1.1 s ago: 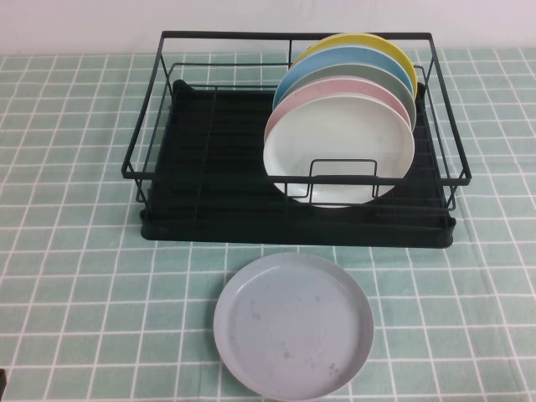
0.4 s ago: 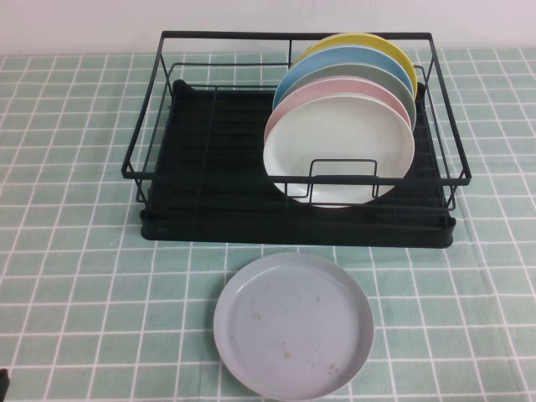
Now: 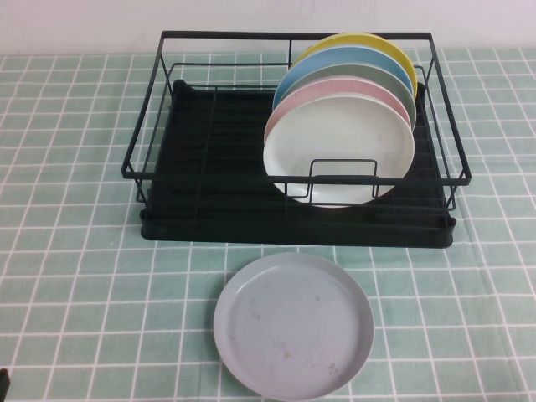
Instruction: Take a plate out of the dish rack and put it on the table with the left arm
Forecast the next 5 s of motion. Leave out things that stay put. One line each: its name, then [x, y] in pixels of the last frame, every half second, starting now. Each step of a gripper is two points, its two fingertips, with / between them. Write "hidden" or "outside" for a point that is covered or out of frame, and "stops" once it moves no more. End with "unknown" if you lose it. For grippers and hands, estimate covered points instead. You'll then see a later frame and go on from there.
white plate: [338, 151] [338, 151] [338, 151] [338, 151] [338, 151] [338, 151] [338, 151] [340, 147] [346, 132] [340, 158] [321, 231]
robot's left gripper: outside [8, 379]/[8, 379] outside outside [137, 177]/[137, 177] [244, 121]/[251, 133] [300, 92]/[318, 121] [296, 97]/[316, 123] [304, 105]/[309, 112] [303, 38]/[305, 40] [255, 173]/[256, 173]

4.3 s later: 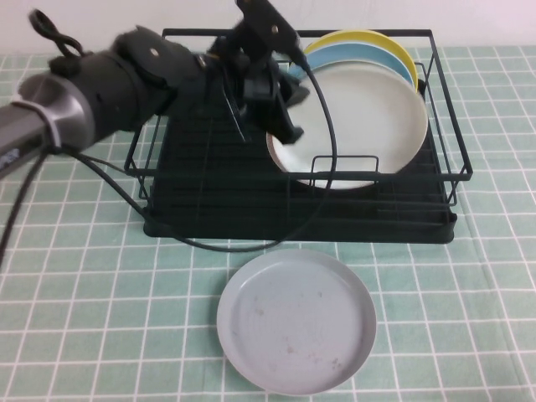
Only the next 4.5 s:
white plate: [349, 124] [330, 197] [310, 270] [301, 310] [301, 323] stops
robot's left gripper: [302, 91]/[304, 93] [297, 76]/[298, 78] [237, 274]/[238, 274] [238, 288]/[240, 288] [236, 275]/[261, 284] [161, 209]/[163, 211] [94, 273]/[94, 273] [78, 343]/[79, 344] [22, 347]/[23, 347] [0, 384]/[1, 384]

